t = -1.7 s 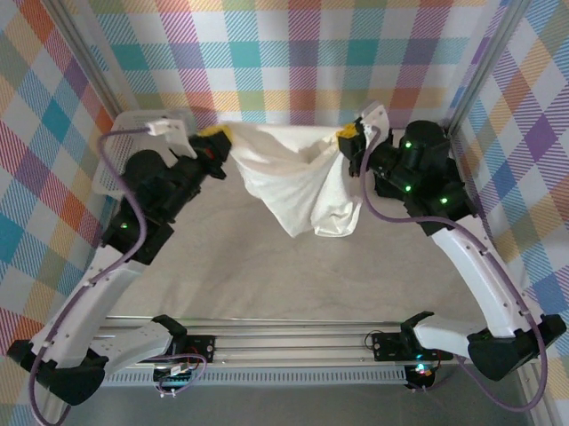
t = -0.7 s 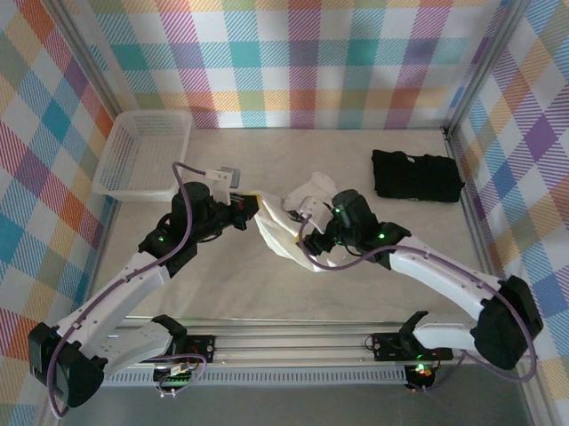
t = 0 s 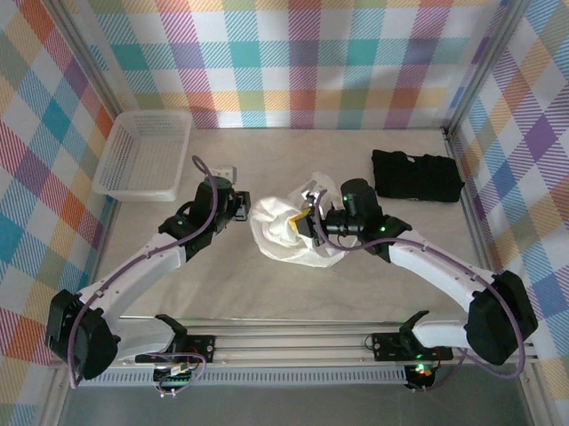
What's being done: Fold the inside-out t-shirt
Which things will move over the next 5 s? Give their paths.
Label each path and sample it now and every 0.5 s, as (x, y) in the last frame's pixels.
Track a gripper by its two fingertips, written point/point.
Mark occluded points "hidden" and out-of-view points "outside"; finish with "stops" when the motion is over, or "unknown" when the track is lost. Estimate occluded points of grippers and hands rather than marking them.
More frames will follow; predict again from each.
robot's left gripper: (234, 195)/(244, 195) (258, 224)/(271, 229) (288, 228)/(289, 228) (291, 222)/(291, 222) (290, 224)/(290, 224) (264, 213)/(264, 213) (255, 227)/(268, 232) (279, 236)/(288, 242) (292, 227)/(292, 227) (302, 215)/(302, 215) (274, 208)/(274, 208)
robot's right gripper: (292, 220)/(293, 220) (293, 212)/(294, 211) (300, 209)/(301, 209) (315, 217)/(324, 213) (307, 243)/(317, 234) (301, 233)/(301, 233) (296, 227)/(296, 227) (296, 227)/(297, 227) (302, 226)/(304, 225) (305, 243)/(318, 229) (294, 236)/(294, 235)

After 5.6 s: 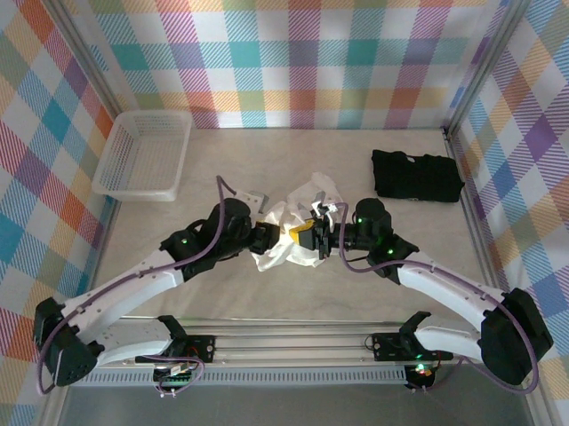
robot's left gripper: (263, 224)/(276, 229) (262, 220)/(277, 223) (278, 220)/(278, 220) (279, 221)/(279, 221) (276, 214)/(276, 214) (272, 210)/(272, 210) (272, 211)/(272, 211) (273, 211)/(273, 212) (264, 208)/(269, 210) (268, 224)/(280, 232) (290, 227)/(290, 227)
robot's right gripper: (290, 232)/(291, 231) (295, 236)/(295, 235) (308, 237)/(312, 232) (304, 256)/(307, 246) (302, 243)/(306, 238) (278, 259)/(279, 254) (279, 233)/(285, 225) (282, 224)/(284, 222) (292, 213)/(292, 213) (288, 207)/(288, 207) (289, 204)/(289, 204)

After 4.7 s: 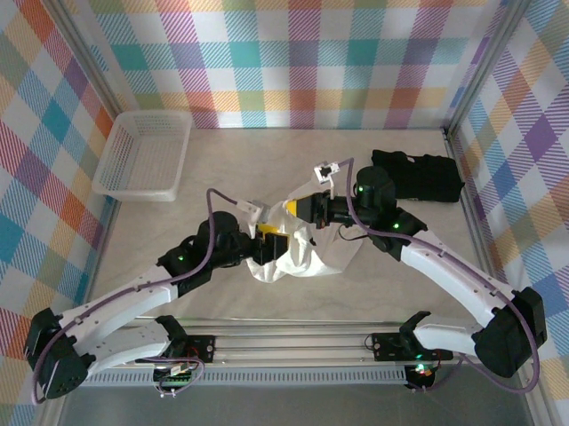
robot's left gripper: (277, 231)/(289, 238) (285, 224)/(285, 224) (281, 238)/(281, 238) (280, 232)/(280, 232) (280, 232)/(280, 232) (280, 231)/(280, 231) (276, 229)/(279, 233) (266, 224)/(271, 228) (223, 225)/(236, 226) (240, 222)/(257, 222) (262, 236)/(273, 234)
robot's right gripper: (288, 206)/(288, 206) (296, 200)/(297, 200) (299, 205)/(304, 201) (304, 236)/(307, 228) (293, 236)/(295, 228) (292, 229)/(292, 229) (292, 222)/(292, 222) (285, 227)/(285, 226) (294, 279)/(296, 277) (302, 229)/(311, 224) (302, 224)/(304, 224)

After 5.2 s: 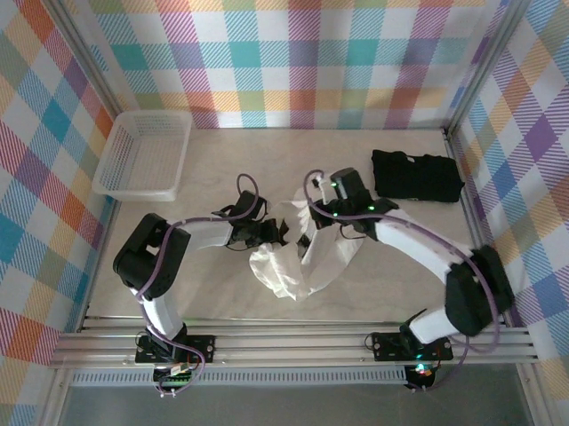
white t-shirt: (305, 240) (302, 236) (299, 232) (297, 229) (298, 227) (298, 228) (293, 233) (293, 237) (293, 238) (293, 234) (293, 213)
robot's left gripper: (276, 236)/(276, 236) (261, 191)/(266, 190) (236, 243)/(253, 242) (257, 267)/(266, 267) (268, 237)/(269, 237) (261, 245)/(261, 245) (246, 259)/(247, 259) (223, 266)/(235, 265) (225, 221)/(244, 215) (260, 200)/(267, 198) (250, 142)/(250, 142)
robot's right gripper: (312, 209)/(313, 209) (325, 188)/(325, 188) (316, 195)/(328, 191) (305, 249)/(316, 243) (295, 261)/(304, 255) (284, 271)/(293, 265) (290, 257)/(301, 249) (300, 240)/(316, 232) (301, 200)/(323, 191) (313, 202)/(324, 196) (329, 147)/(330, 147)

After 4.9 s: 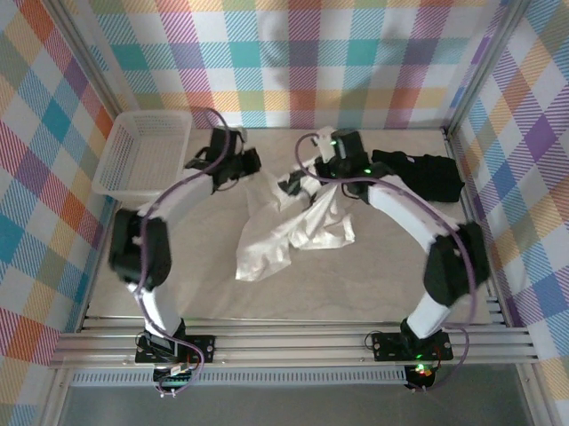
white t-shirt: (293, 215) (297, 204) (291, 215) (288, 219) (289, 219) (291, 219) (290, 220) (291, 226) stops
robot's left gripper: (258, 162)/(258, 162) (243, 203)/(243, 203) (237, 232)/(238, 232) (229, 244)/(230, 244) (236, 230)/(257, 232) (268, 212)/(288, 217) (289, 207)/(289, 207) (273, 216)/(273, 216) (257, 223)/(271, 228) (284, 231)/(295, 239) (295, 224)/(295, 224)
robot's right gripper: (320, 160)/(321, 160) (337, 225)/(351, 219) (285, 225)/(302, 214) (295, 209)/(297, 208) (295, 212)/(296, 212) (302, 215)/(302, 215) (320, 210)/(321, 209) (303, 228)/(304, 228) (299, 227)/(300, 226) (300, 225)/(300, 224) (311, 220)/(314, 219)

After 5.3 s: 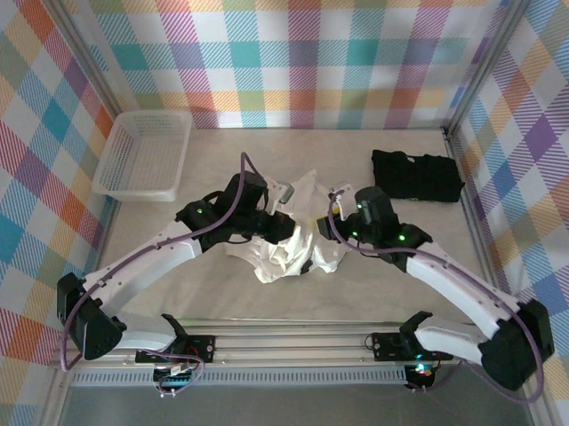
robot's left gripper: (294, 228)/(295, 228) (292, 226)/(293, 226) (269, 219)/(281, 222) (276, 223)/(292, 225) (287, 211)/(288, 211) (283, 212)/(296, 215) (291, 219)/(308, 224) (288, 214)/(288, 214) (289, 223)/(289, 223) (288, 212)/(288, 212) (284, 217)/(284, 217)
robot's right gripper: (319, 220)/(329, 214) (290, 244)/(302, 229) (308, 224)/(309, 224) (308, 226)/(308, 226) (315, 229)/(315, 228) (316, 230)/(317, 230) (314, 232)/(314, 231) (328, 227)/(328, 227) (327, 216)/(335, 213) (330, 240)/(342, 235) (301, 252)/(319, 230)

